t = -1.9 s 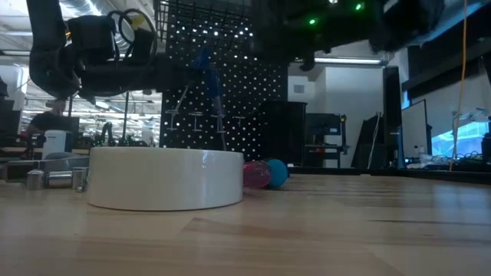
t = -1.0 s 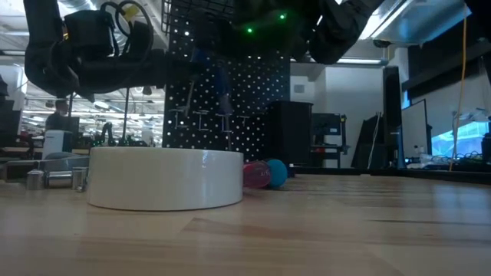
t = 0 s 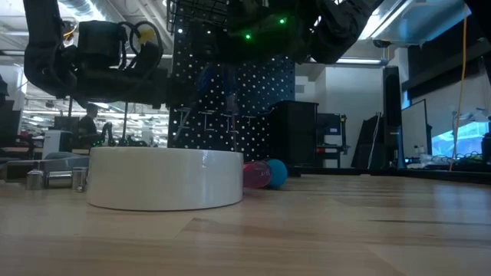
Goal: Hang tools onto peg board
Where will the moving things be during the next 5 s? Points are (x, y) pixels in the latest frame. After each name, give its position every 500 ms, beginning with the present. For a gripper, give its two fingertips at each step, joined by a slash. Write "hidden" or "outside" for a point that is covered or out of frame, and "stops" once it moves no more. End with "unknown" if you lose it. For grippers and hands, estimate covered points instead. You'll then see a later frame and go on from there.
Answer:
blue clear-handled screwdriver: (192, 103) (188, 103) (184, 103) (180, 103) (178, 102) (176, 101) (177, 101) (179, 101) (181, 101) (180, 104) (178, 107)
left gripper: (201, 97)/(196, 92) (194, 91)/(190, 87) (188, 86)/(183, 82) (180, 80)/(175, 76) (168, 76)/(167, 68) (155, 72)/(158, 61) (154, 75)/(157, 64) (161, 83)/(160, 74) (168, 91)/(164, 84) (176, 98)/(171, 81) (172, 94)/(165, 71)
right gripper: (190, 50)/(194, 40) (193, 49)/(196, 37) (196, 48)/(198, 35) (198, 47)/(200, 33) (200, 44)/(205, 34) (202, 42)/(210, 34) (207, 46)/(215, 40) (214, 56)/(221, 48) (221, 65)/(227, 57) (222, 75)/(223, 67) (224, 80)/(224, 73)

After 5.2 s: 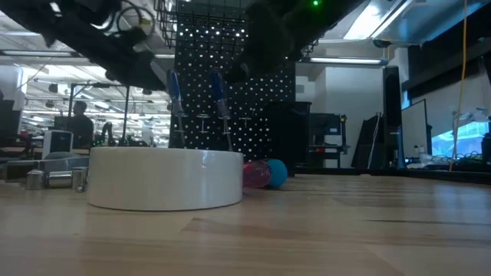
gray and black hand tool: (61, 169) (61, 169) (61, 169) (61, 169) (61, 169) (61, 169) (61, 169) (61, 170) (59, 165) (60, 130) (83, 66)
left gripper: (167, 90)/(158, 67) (151, 87)/(147, 79) (158, 113)/(159, 107) (149, 132)/(155, 127) (100, 144)/(115, 141) (56, 152)/(82, 149) (46, 146)/(84, 143) (42, 169)/(80, 166) (47, 167)/(76, 165) (59, 140)/(87, 136) outside
right gripper: (226, 81)/(227, 74) (298, 125)/(292, 117) (285, 142)/(281, 133) (280, 150)/(277, 141) (285, 147)/(282, 139) (288, 149)/(284, 141) (293, 154)/(289, 146) (293, 153)/(289, 146) (293, 153)/(289, 146) (293, 153)/(289, 145) (291, 149)/(287, 141)

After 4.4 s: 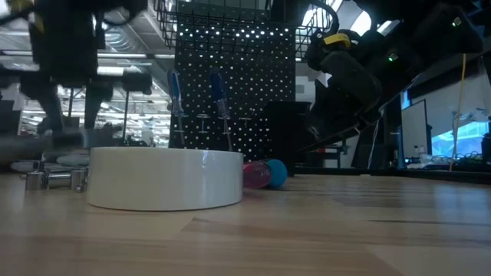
gray and black hand tool: (55, 143) (78, 79) (101, 14) hidden hidden hidden hidden hidden hidden hidden hidden
right gripper: (293, 153)/(289, 146) (291, 150)/(288, 142) (289, 146)/(286, 139) (288, 146)/(285, 138) (298, 78)/(293, 66) outside outside outside outside outside outside

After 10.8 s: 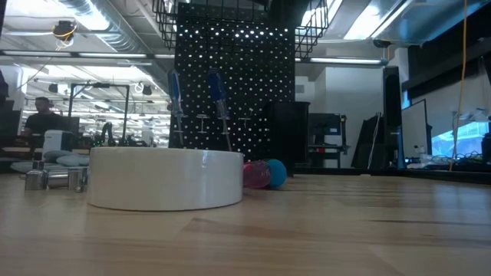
gray and black hand tool: hidden (232, 4) (232, 10) (232, 20) (234, 32) stops
teal and black screwdriver: (259, 173) (259, 173) (259, 173) (259, 173) (259, 173) (259, 173) (261, 173) (267, 173) (274, 173) (286, 173) (308, 174)
left gripper: outside (207, 8)/(213, 2) (194, 16)/(208, 10) (184, 27)/(207, 19) outside outside outside outside outside (258, 171)/(274, 164) (280, 174)/(297, 166)
right gripper: outside outside outside outside outside outside outside outside outside (309, 155)/(305, 145) (327, 177)/(320, 166)

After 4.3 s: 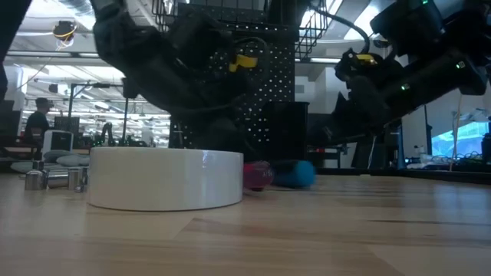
teal and black screwdriver: (278, 173) (299, 174) (318, 174) (325, 174) (318, 173) (316, 173) (316, 173) (317, 166) (317, 113) (325, 73) (336, 61)
white tape roll: (165, 179) (165, 179) (163, 179) (154, 179) stops
chrome socket tool: (56, 179) (56, 179) (55, 179) (51, 179) (50, 179) (50, 179) (50, 179) (45, 179) stops
left gripper: (249, 169)/(265, 163) (272, 173)/(288, 165) (293, 177)/(310, 168) (313, 183)/(328, 175) (314, 149)/(327, 142) (309, 158)/(321, 150) (303, 180)/(315, 171) (304, 175)/(314, 166) (314, 120)/(321, 108) (329, 75)/(333, 61) (344, 56)/(345, 41)
right gripper: (302, 146)/(298, 136) (320, 168)/(314, 158) (336, 183)/(328, 173) (346, 171)/(337, 164) (349, 169)/(338, 162) (352, 169)/(340, 162) (355, 169)/(342, 162) (366, 130)/(367, 117) (381, 79)/(389, 60) (381, 48)/(385, 31) (370, 32)/(368, 20)

